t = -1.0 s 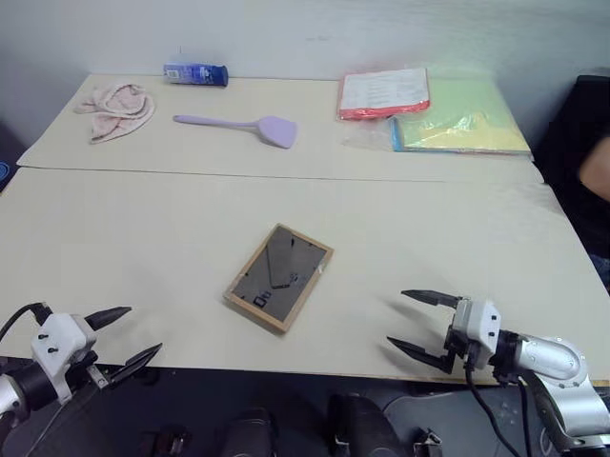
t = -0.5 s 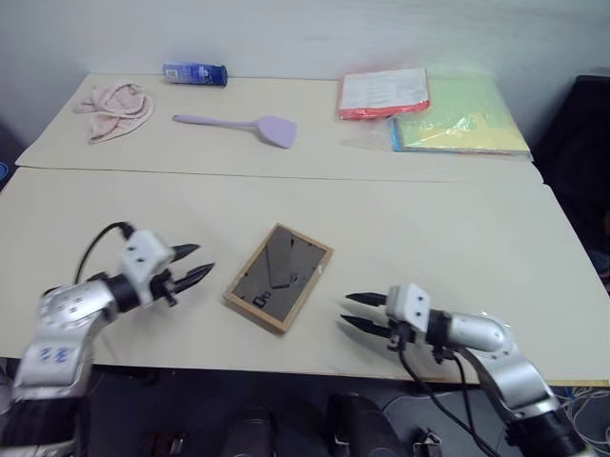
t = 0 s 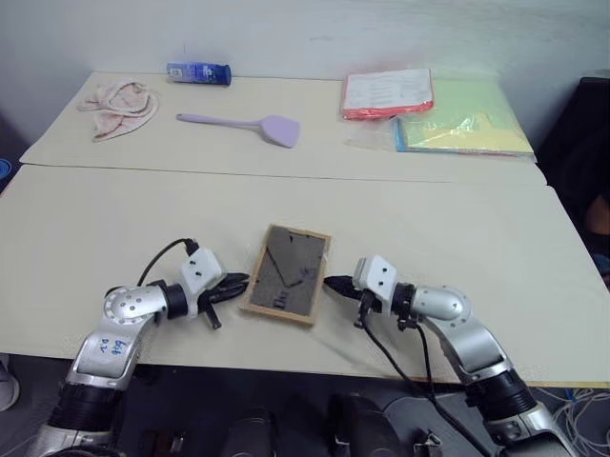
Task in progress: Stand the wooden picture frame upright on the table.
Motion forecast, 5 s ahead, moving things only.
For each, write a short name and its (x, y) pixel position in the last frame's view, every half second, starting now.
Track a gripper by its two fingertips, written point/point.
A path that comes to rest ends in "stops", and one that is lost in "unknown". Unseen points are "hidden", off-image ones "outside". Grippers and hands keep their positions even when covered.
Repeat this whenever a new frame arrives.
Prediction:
wooden picture frame: (287, 274) (296, 273) (295, 272) (299, 262) (302, 252) (300, 247) (303, 254) (306, 256) (286, 270) (287, 253) (316, 224)
left gripper: (250, 276)/(248, 284) (216, 292)/(230, 304) (278, 288)/(271, 290) (284, 283)/(276, 287) (290, 277)/(282, 283) (290, 271)/(282, 279) (289, 272)/(281, 278) (293, 271)/(284, 277) (254, 272)/(247, 281) (235, 268)/(226, 276) (227, 260)/(233, 277)
right gripper: (324, 279)/(324, 282) (341, 283)/(341, 286) (332, 292)/(332, 295) (322, 260)/(314, 277) (313, 227)/(297, 260) (318, 232)/(300, 277) (343, 224)/(337, 275) (333, 227)/(333, 263) (310, 252)/(310, 278) (315, 247)/(319, 271) (338, 230)/(342, 243)

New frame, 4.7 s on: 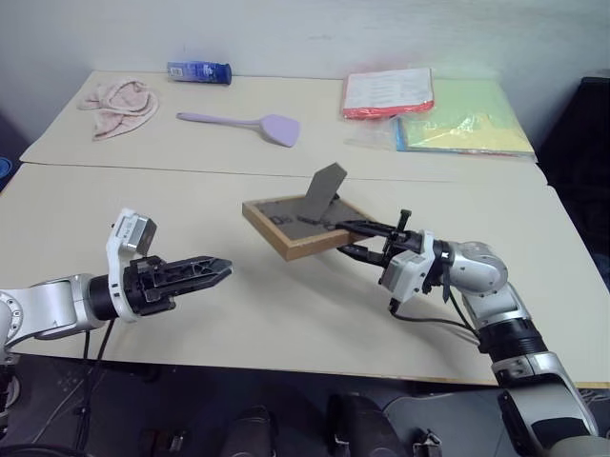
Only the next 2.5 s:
wooden picture frame: (309, 225) (321, 223) (334, 221) (345, 225) (351, 230) (334, 251)
left gripper: (232, 264)/(233, 270) (224, 258)/(233, 281) (215, 251)/(233, 291) (213, 243)/(230, 282) (216, 246)/(234, 284) (216, 247)/(234, 284)
right gripper: (335, 225)/(334, 247) (341, 234)/(347, 240) (347, 243)/(360, 234) (351, 253)/(365, 244) (351, 264)/(364, 255) (337, 287)/(350, 277)

